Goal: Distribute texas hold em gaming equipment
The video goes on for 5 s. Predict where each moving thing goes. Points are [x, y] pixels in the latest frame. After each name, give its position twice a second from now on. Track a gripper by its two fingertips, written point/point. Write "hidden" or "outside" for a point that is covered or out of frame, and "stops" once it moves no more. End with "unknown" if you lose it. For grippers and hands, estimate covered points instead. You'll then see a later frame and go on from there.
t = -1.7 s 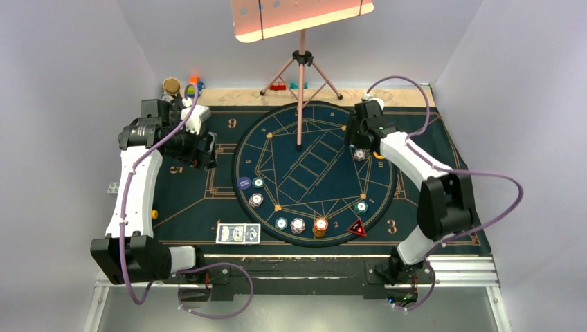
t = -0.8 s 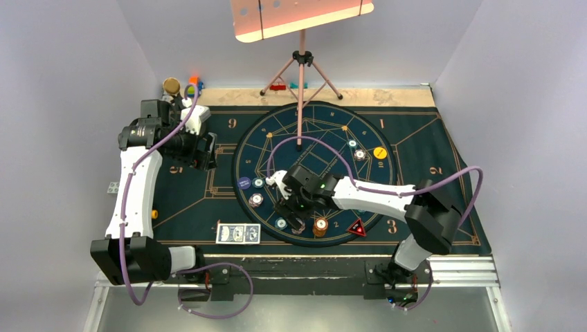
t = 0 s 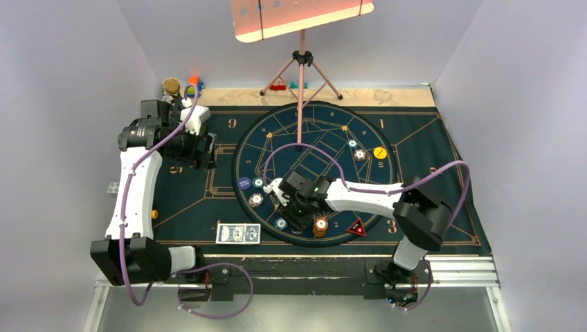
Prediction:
orange poker chip stack: [320, 225] [320, 225] [320, 225] [320, 225] [320, 225] [320, 225] [320, 225] [320, 225] [320, 225] hidden [273, 175]
right gripper: [293, 227]/[305, 223] [312, 195]/[324, 191] [329, 195]/[342, 193] [340, 197]/[353, 196] [333, 188]/[351, 186] [316, 205]/[335, 200] [309, 228]/[327, 220] [313, 230]/[327, 223] [315, 229]/[327, 224] [308, 219]/[320, 213] [283, 191]/[294, 185]

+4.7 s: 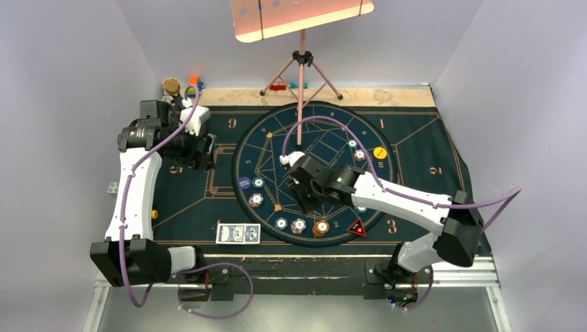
orange poker chip stack: [320, 227] [320, 227] [320, 227] [320, 227] [320, 227] [320, 227] [320, 227] [320, 227] [320, 227] [330, 188] [341, 159]
right gripper: [304, 212]/[316, 206] [268, 177]/[279, 171] [269, 176]/[280, 170] [263, 179]/[282, 170] [289, 197]/[307, 188] [305, 217]/[324, 208] [310, 230]/[328, 222] [314, 232]/[327, 225] [315, 232]/[327, 226] [324, 191]/[337, 187] [334, 159]/[347, 158]

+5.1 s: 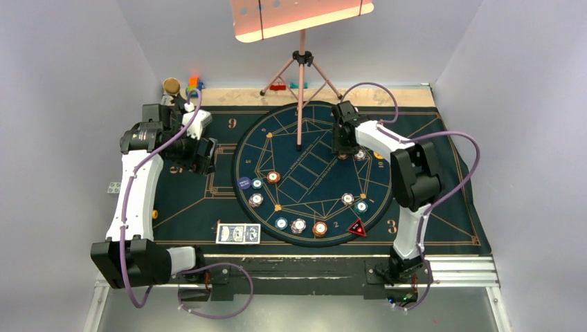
orange poker chip stack: [320, 229] [320, 229] [320, 229] [320, 229] [321, 228] [322, 226] [333, 220] [356, 207] [371, 199] stops
left gripper: [208, 174]/[214, 155] [208, 174]/[214, 155] [208, 174]/[214, 155] [208, 174]/[214, 155] [208, 174]/[214, 155] [208, 174]/[214, 155] [209, 176]/[215, 157] [210, 179]/[217, 161] [213, 190]/[220, 172] [217, 220]/[226, 199] [224, 241]/[229, 218]
right gripper: [336, 155]/[349, 154] [331, 153]/[351, 152] [321, 185]/[341, 183] [317, 212]/[334, 207] [318, 219]/[333, 214] [318, 225]/[331, 220] [328, 222]/[340, 219] [351, 206]/[363, 209] [365, 194]/[378, 202] [363, 187]/[380, 198] [365, 169]/[379, 179]

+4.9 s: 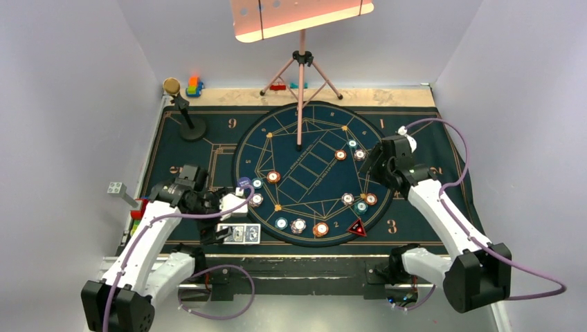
deck of playing cards in box: [238, 234] [238, 234] [238, 234] [238, 234] [240, 231] [246, 216] [258, 191] [269, 165] [273, 159] stops
left gripper: [224, 240]/[229, 217] [226, 242]/[230, 220] [229, 244]/[231, 223] [229, 243]/[231, 224] [229, 239]/[231, 221] [234, 224]/[235, 207] [246, 201]/[244, 184] [259, 177]/[254, 161] [262, 171]/[257, 155] stops
right gripper: [366, 171]/[380, 181] [361, 162]/[373, 170] [356, 153]/[367, 160] [356, 152]/[366, 158] [352, 150]/[363, 156] [337, 147]/[347, 154] [311, 146]/[318, 152] [285, 145]/[289, 151] [277, 145]/[281, 151] stops

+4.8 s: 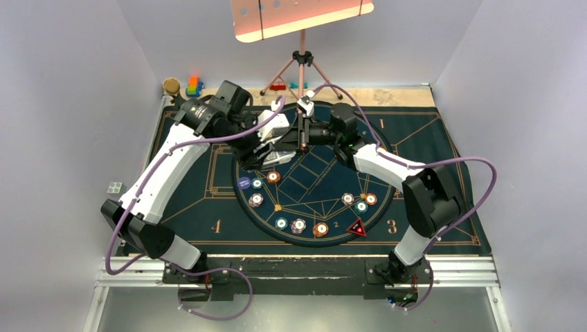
deck of playing cards in box: [273, 159] [274, 163] [275, 163] [275, 165] [275, 167] [275, 168] [275, 167] [275, 168] [273, 170] stops
blue-backed playing card: hidden [282, 159] [283, 159] [285, 160] [288, 160] [294, 157] [305, 146] [307, 136] [286, 141] [264, 150] [262, 151]
left gripper: [262, 171]/[257, 155] [262, 175]/[257, 159] [262, 177]/[257, 161] [262, 179]/[257, 163] [262, 181]/[257, 164] [262, 182]/[257, 164] [262, 182]/[257, 164] [261, 183]/[256, 166] [259, 186]/[254, 168] stops
right gripper: [275, 145]/[280, 151] [276, 155]/[278, 158] [280, 157]/[281, 160] [284, 156]/[285, 159] [289, 152]/[290, 155] [297, 148]/[298, 151] [311, 137]/[312, 139] [314, 127]/[315, 129] [290, 133]/[291, 135] [265, 140]/[268, 144] [265, 131]/[271, 139]

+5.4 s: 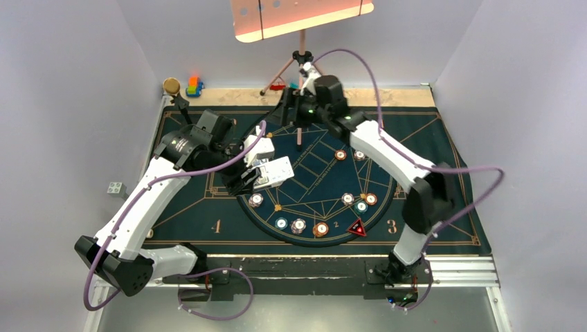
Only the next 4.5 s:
blue-backed playing card: hidden hidden hidden [278, 167] [280, 167] [283, 166] [290, 162] [300, 156] [318, 143] [334, 140]
right gripper: [268, 118]/[274, 126] [277, 139]/[282, 145] [276, 164]/[281, 168] [275, 168]/[279, 171] [274, 166]/[276, 169] [280, 162]/[281, 165] [288, 159]/[289, 161] [301, 150]/[302, 153] [321, 137]/[322, 140] [335, 136]/[336, 138]

